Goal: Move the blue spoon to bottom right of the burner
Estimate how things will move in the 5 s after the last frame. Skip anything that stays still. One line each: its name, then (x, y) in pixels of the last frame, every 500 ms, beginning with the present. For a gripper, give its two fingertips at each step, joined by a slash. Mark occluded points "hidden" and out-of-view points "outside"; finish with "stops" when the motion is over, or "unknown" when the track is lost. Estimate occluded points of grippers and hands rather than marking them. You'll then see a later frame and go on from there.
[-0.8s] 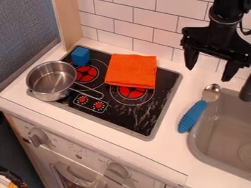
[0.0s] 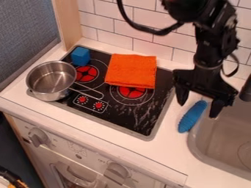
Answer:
blue-handled spoon: (198, 109) (197, 107) (197, 106) (197, 108) (177, 109) (151, 113) (135, 126) (136, 126) (138, 124) stops
black robot gripper: (182, 105)/(213, 117) (189, 103)/(210, 111) (194, 101)/(208, 108) (194, 104)/(207, 110) (172, 103)/(187, 107) (141, 104)/(156, 101) (121, 122)/(136, 113) (123, 124)/(135, 114) (124, 120)/(137, 111) (122, 119)/(141, 106) (119, 119)/(146, 100)

